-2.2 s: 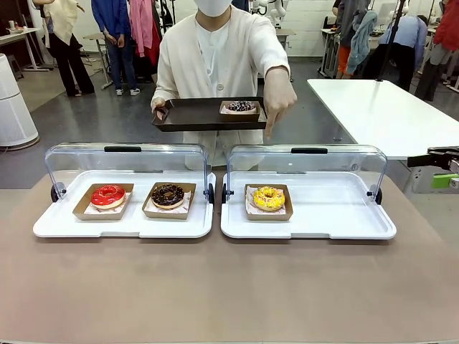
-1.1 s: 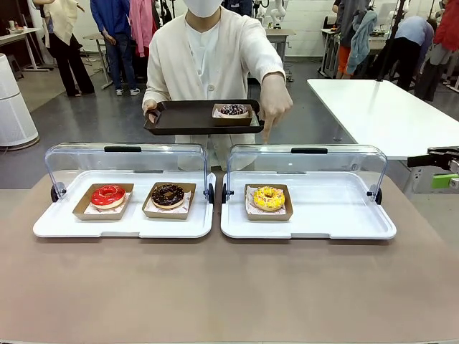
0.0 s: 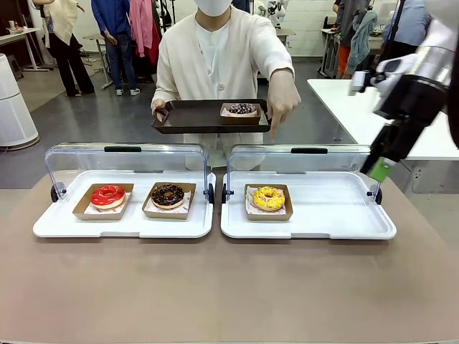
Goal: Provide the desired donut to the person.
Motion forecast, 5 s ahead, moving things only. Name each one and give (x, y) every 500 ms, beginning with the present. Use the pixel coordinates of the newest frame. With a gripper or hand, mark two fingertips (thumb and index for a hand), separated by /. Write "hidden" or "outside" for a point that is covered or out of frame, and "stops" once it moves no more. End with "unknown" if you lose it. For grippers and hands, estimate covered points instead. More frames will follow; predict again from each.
black serving tray: (211, 116) (217, 118) stops
chocolate donut with pink and white sprinkles in a brown paper box: (240, 114) (245, 117) stops
robot's right gripper: (363, 174)/(371, 179) (336, 171)/(344, 184) (334, 171)/(343, 184) (334, 171)/(343, 185) (289, 178)/(289, 198) (272, 172)/(271, 192) (272, 171)/(271, 191) (256, 177)/(257, 199) (251, 191)/(251, 215) (256, 199)/(254, 222) (252, 198)/(250, 221)

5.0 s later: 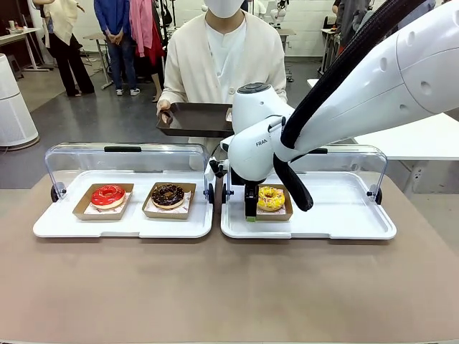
yellow donut in a brown paper box: (269, 202) (269, 202) (269, 202) (268, 202) (267, 201) (268, 197) (269, 191) (265, 182) (270, 158) stops
human hand on the left: (165, 123)/(169, 126) (165, 123)/(169, 126) (164, 122)/(169, 126) (164, 123)/(169, 127) (164, 123)/(169, 127) (163, 123)/(168, 127) (163, 122)/(167, 126) (163, 122)/(167, 125) (162, 123)/(166, 126) (155, 128)/(161, 131) (149, 132)/(156, 135)
human hand on the right: outside outside outside outside outside outside outside outside (276, 125)/(277, 131) (280, 129)/(280, 134) (284, 133)/(283, 137)
robot's right gripper: (252, 198)/(250, 221) (251, 204)/(249, 226) (249, 216)/(249, 219) (250, 214)/(249, 221) (249, 215)/(249, 216) (249, 210)/(249, 210) (245, 202)/(245, 203) (239, 197)/(239, 198) (244, 171)/(243, 172) stops

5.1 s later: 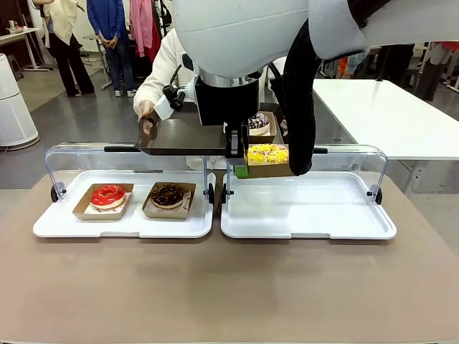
yellow donut in a brown paper box: (268, 160) (268, 160) (266, 145) (233, 105) (209, 105) (190, 115) (191, 116) (188, 121) (186, 127) stops
robot's right gripper: (242, 173)/(242, 174) (242, 173)/(242, 174) (241, 166)/(241, 167) (215, 109)/(215, 109) (174, 115)/(174, 115) (170, 122)/(169, 122) (169, 122)/(169, 123) (170, 119)/(164, 133) (171, 114)/(163, 133) (170, 114)/(163, 134) (180, 107)/(174, 127)

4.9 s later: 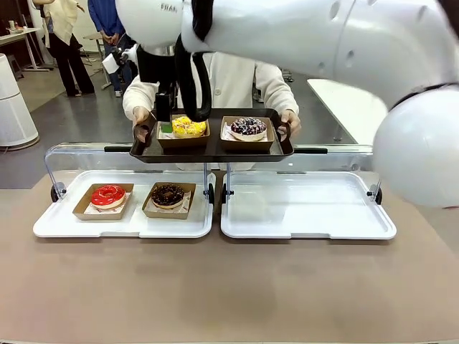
yellow donut in a brown paper box: (184, 131) (189, 122) (202, 115) (246, 116) (291, 116) (333, 117) (366, 123) (388, 127) (397, 127) stops
black serving tray: (212, 136) (216, 127) (226, 120) (263, 119) (299, 118) (334, 117) (364, 121) (384, 123) (393, 124) stops
chocolate donut with pink and white sprinkles in a brown paper box: (247, 133) (249, 124) (256, 117) (285, 114) (313, 112) (341, 109) (364, 112) (378, 113) (384, 114) stops
human hand on the left: (143, 141)/(149, 143) (150, 131)/(156, 134) (166, 123)/(172, 127) (221, 124)/(223, 128) (275, 124)/(274, 128) (326, 125)/(323, 130) (365, 131)/(366, 138) (397, 137)/(401, 143) (412, 139)/(417, 146) stops
human hand on the right: (282, 140)/(285, 142) (282, 131)/(285, 134) (285, 122)/(287, 125) (297, 112)/(300, 115) (310, 101)/(313, 105) (323, 94)/(327, 98) outside outside (368, 107)/(371, 105) stops
robot's right gripper: (173, 111)/(167, 132) (255, 86)/(249, 109) (345, 152)/(340, 181) (347, 161)/(342, 190) (348, 162)/(343, 191) (347, 162)/(342, 191) (347, 162)/(342, 191) (381, 151)/(389, 180) (425, 142)/(446, 169) (411, 159)/(426, 183) (417, 148)/(435, 173)

